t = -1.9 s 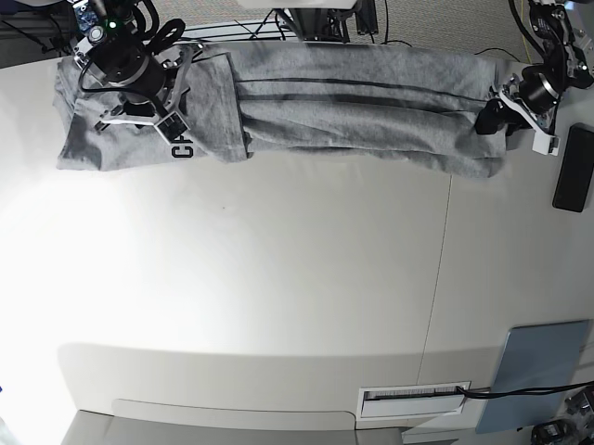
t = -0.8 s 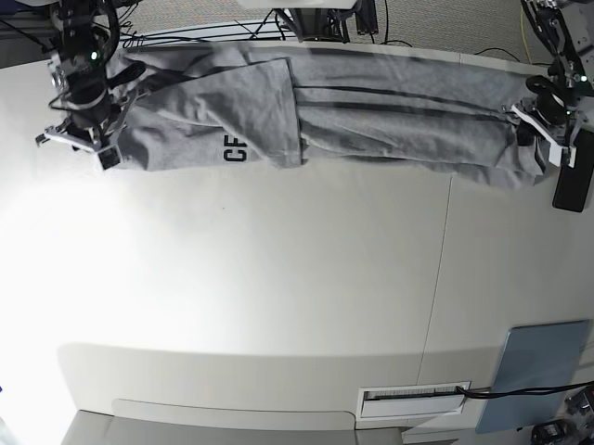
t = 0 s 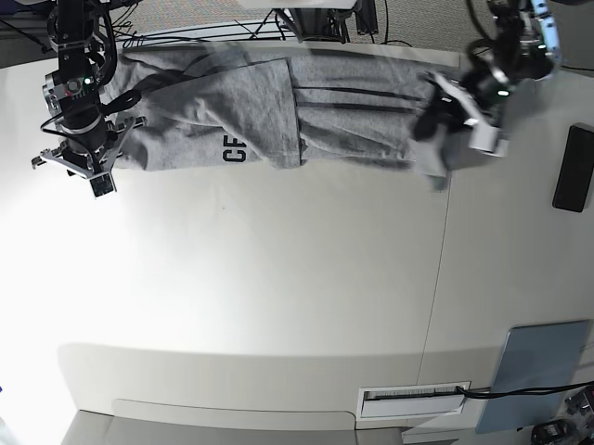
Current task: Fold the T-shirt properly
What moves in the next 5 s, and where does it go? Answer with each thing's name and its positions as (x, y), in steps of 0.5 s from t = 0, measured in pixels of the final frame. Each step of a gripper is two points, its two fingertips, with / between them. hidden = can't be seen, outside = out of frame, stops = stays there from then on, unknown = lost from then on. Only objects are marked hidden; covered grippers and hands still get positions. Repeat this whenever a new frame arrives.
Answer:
grey T-shirt with black lettering: (280, 109) (264, 109) (257, 109) stops
robot's left gripper: (421, 139)/(418, 138) (328, 135)/(325, 134) (298, 123)/(295, 122) (253, 126)/(235, 107) (319, 160)/(298, 146) (378, 164)/(358, 152) (365, 165)/(346, 150) stops
robot's right gripper: (126, 166)/(117, 170) (126, 166)/(117, 170) (126, 166)/(116, 170) (126, 166)/(116, 170) (123, 160)/(114, 164) (96, 134)/(87, 137) (113, 101)/(102, 106) (117, 103)/(90, 113) (124, 96)/(103, 101) (156, 99)/(134, 106) (163, 101)/(157, 103)

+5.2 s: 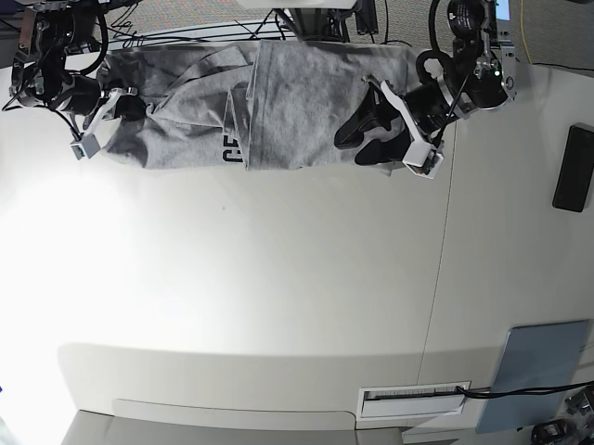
grey T-shirt with black lettering: (253, 107) (213, 110) (238, 116) (274, 112) (287, 112) (294, 113) (299, 112) (304, 111) (303, 111) (300, 131) (303, 160)
robot's left gripper: (366, 163)/(346, 147) (367, 162)/(348, 146) (375, 141)/(355, 126) (383, 122)/(363, 108) (384, 115)/(364, 102) (384, 116)/(364, 104) (422, 143)/(400, 132) (407, 147)/(397, 142) (315, 78)/(312, 75) (335, 105)/(332, 103) (353, 186)/(350, 184)
robot's right gripper: (160, 102)/(157, 103) (120, 117)/(118, 118) (192, 129)/(189, 131) (293, 98)/(290, 102) (344, 81)/(341, 85) (355, 92)/(352, 95) (389, 56)/(379, 76) (311, 142)/(298, 154) (269, 168)/(269, 168) (235, 168)/(235, 168) (237, 125)/(237, 125)

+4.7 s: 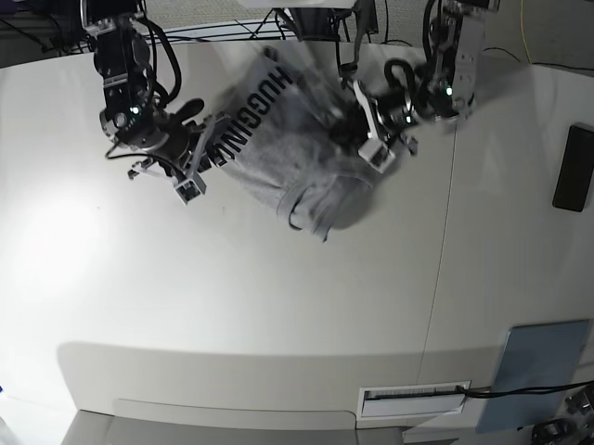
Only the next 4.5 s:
grey T-shirt with black lettering: (299, 145) (305, 170) stops
robot's left gripper: (349, 144)/(347, 142) (356, 202)/(353, 201) (371, 204)/(369, 203) (387, 180)/(373, 169) (412, 137)/(399, 123) (420, 90)/(407, 78) (453, 44)/(447, 42) outside outside (433, 3)/(428, 4)
robot's right gripper: (223, 154)/(223, 155) (257, 112)/(256, 112) (217, 135)/(217, 136) (191, 146)/(191, 146) (191, 146)/(191, 146) (162, 130)/(161, 130) (101, 55)/(100, 55) outside outside outside

